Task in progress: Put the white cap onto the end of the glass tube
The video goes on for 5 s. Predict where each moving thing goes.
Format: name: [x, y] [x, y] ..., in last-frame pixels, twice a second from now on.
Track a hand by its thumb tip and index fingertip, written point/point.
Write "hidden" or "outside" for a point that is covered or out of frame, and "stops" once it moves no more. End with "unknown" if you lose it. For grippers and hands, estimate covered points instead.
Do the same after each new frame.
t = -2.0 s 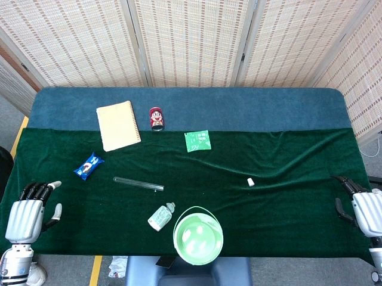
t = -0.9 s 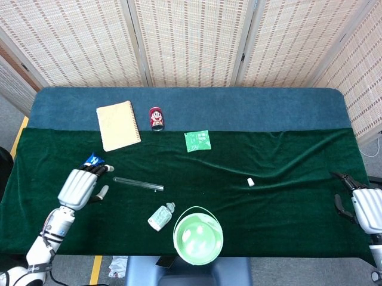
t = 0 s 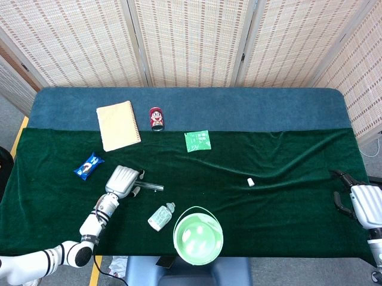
right robot hand: [335, 192]/[331, 171] [335, 192]/[330, 172] [335, 193]/[330, 173] [334, 192]/[329, 173] [324, 188]/[318, 169] [293, 184]/[284, 164] [269, 184]/[261, 152] [259, 186]/[250, 156] [251, 185]/[244, 155] [251, 178]/[243, 149] [250, 175]/[242, 145]

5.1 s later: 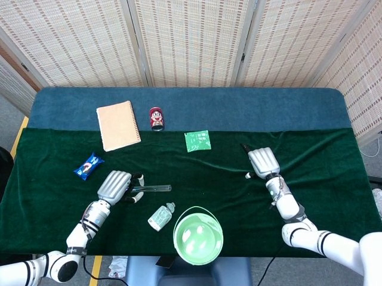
clear glass tube: [143, 189] [143, 189] [144, 190] [143, 190] [142, 190] [142, 190] [146, 189] [154, 188] [165, 190] [168, 193] [169, 193]
small white cap: [248, 175] [248, 175] [248, 175] [248, 175] [248, 175] [248, 175] [236, 177] [216, 181] [201, 187] [200, 188] [197, 189]
left robot hand: [143, 192]/[142, 185] [143, 193]/[142, 185] [143, 194]/[143, 186] [142, 194]/[142, 186] [142, 194]/[142, 186] [141, 194]/[141, 186] [146, 193]/[145, 185] [154, 192]/[154, 184] [165, 194]/[165, 185] [170, 196]/[171, 188] [171, 197]/[172, 188]
right robot hand: [250, 174]/[242, 144] [254, 177]/[246, 149] [261, 184]/[253, 159] [254, 181]/[248, 163] [251, 180]/[246, 167] [250, 179]/[246, 170] [239, 182]/[235, 173] [219, 185]/[216, 177] [204, 191]/[200, 183] [203, 192]/[199, 184] [200, 193]/[197, 184]

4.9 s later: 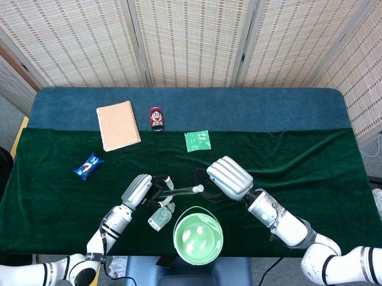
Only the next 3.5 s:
clear glass tube: [169, 193] [168, 193] [167, 192] [164, 189] [153, 184] [152, 185] [153, 181] [153, 181]
small white cap: [198, 189] [195, 189] [194, 188] [193, 188] [181, 183] stops
left robot hand: [171, 197]/[173, 188] [171, 197]/[172, 188] [169, 195]/[170, 187] [164, 193]/[164, 185] [152, 188]/[152, 181] [151, 188]/[151, 181] [138, 184]/[141, 155] [80, 189]/[76, 159]
right robot hand: [201, 192]/[198, 184] [198, 194]/[193, 185] [197, 192]/[193, 183] [205, 194]/[192, 158] [234, 185]/[221, 142] [254, 183]/[247, 139] [277, 183]/[278, 139] [316, 194]/[321, 151]

